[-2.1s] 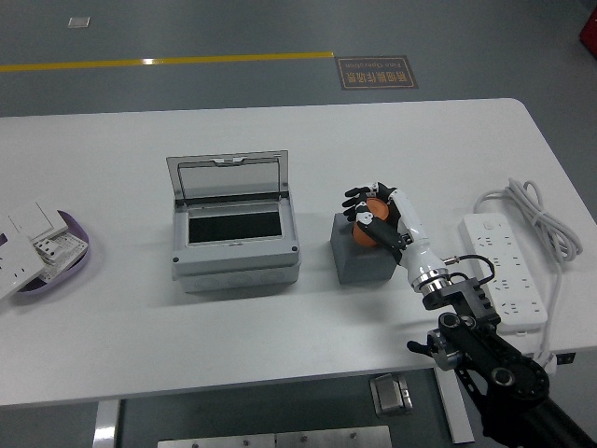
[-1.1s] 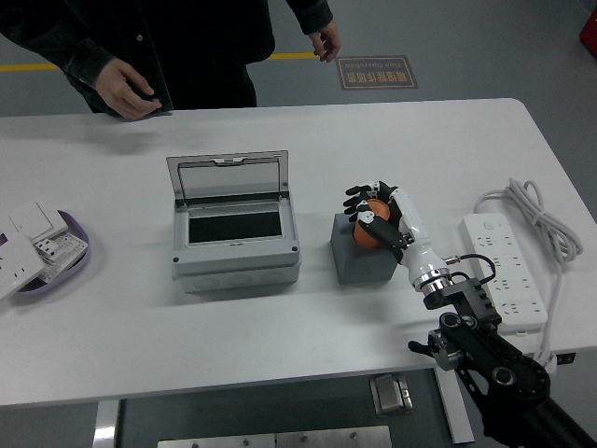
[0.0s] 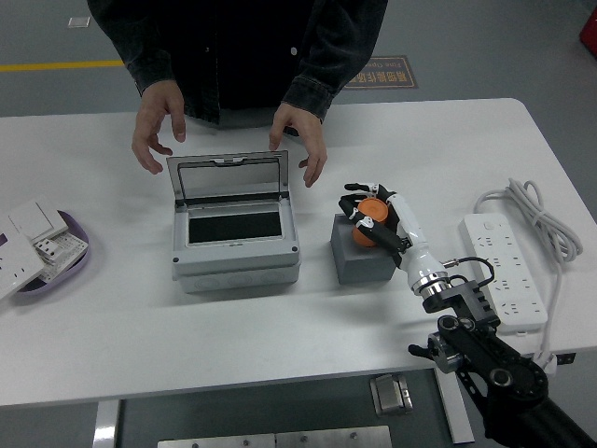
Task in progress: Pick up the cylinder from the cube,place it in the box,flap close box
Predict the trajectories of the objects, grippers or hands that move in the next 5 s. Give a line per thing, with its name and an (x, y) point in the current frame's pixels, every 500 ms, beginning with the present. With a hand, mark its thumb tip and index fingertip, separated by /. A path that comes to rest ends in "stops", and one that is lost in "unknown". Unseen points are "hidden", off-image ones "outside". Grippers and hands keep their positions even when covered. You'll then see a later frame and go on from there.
orange cylinder: (371, 222) (371, 222) (371, 222) (371, 222) (369, 220) (360, 205) (305, 189) (259, 200) (257, 209) (259, 216) (253, 224)
grey box with transparent flap lid: (234, 224) (234, 224) (234, 224) (234, 224) (237, 224) (248, 222) stops
white and black robot hand: (340, 202)/(345, 187) (339, 205)/(345, 188) (334, 217)/(345, 189) (337, 217)/(345, 188) (345, 208)/(342, 192) (339, 199)/(333, 181) (276, 192)/(270, 177) (233, 214)/(223, 200) (239, 226)/(226, 204) (239, 233)/(224, 208) (219, 245)/(216, 202)
human hand on the left: (181, 139)/(171, 153) (197, 155)/(174, 194) (199, 155)/(174, 196) (197, 155)/(174, 196) (201, 155)/(178, 198) (212, 153)/(188, 197) stops
human hand on the right: (272, 148)/(307, 182) (260, 151)/(293, 189) (258, 151)/(292, 190) (258, 151)/(292, 190) (262, 151)/(294, 190) (271, 151)/(305, 190) stops

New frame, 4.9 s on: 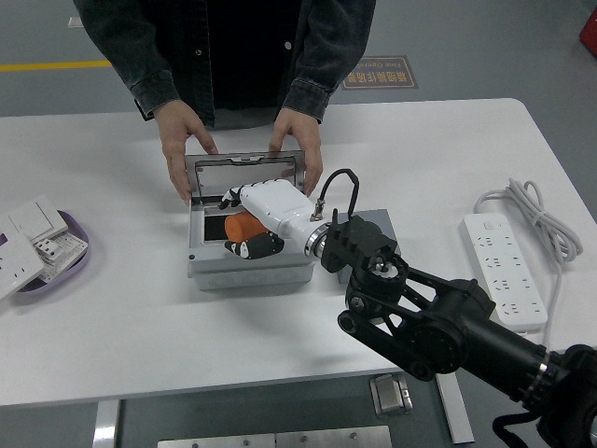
orange cylinder: (250, 225) (263, 221) stops
grey box with transparent flap lid: (249, 222) (249, 222) (249, 222) (249, 225) (250, 231) stops
white and black robot hand: (225, 245)/(220, 206) (197, 246)/(199, 185) (220, 169)/(237, 109) (238, 168)/(248, 123) (233, 200)/(234, 161) (233, 226)/(237, 188) (292, 158)/(298, 125) (303, 149)/(311, 120) (325, 150)/(329, 126) (403, 151)/(405, 133) (406, 166)/(403, 147)
human hand on the left: (215, 153)/(191, 198) (215, 153)/(191, 198) (216, 152)/(191, 198) (216, 152)/(191, 198) (216, 154)/(191, 199) (185, 143)/(172, 179) outside outside outside outside outside
human hand on the right: (272, 151)/(307, 191) (274, 151)/(307, 191) (275, 151)/(307, 191) (277, 150)/(308, 190) (280, 146)/(310, 187) (289, 154)/(313, 178) (92, 100)/(101, 115) outside outside outside outside

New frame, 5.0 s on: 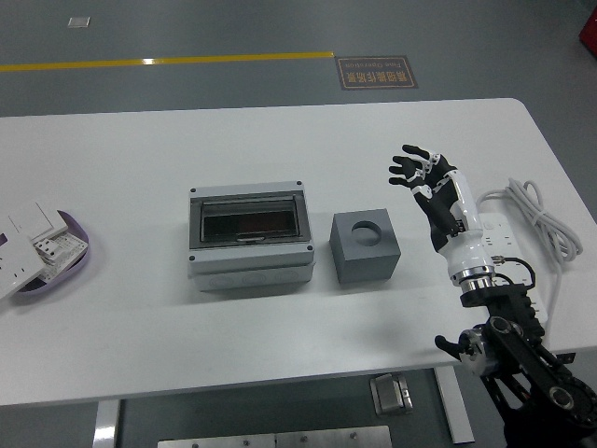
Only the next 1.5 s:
white and black robot hand: (406, 166)/(403, 147) (404, 171)/(409, 150) (404, 174)/(412, 155) (402, 175)/(410, 156)

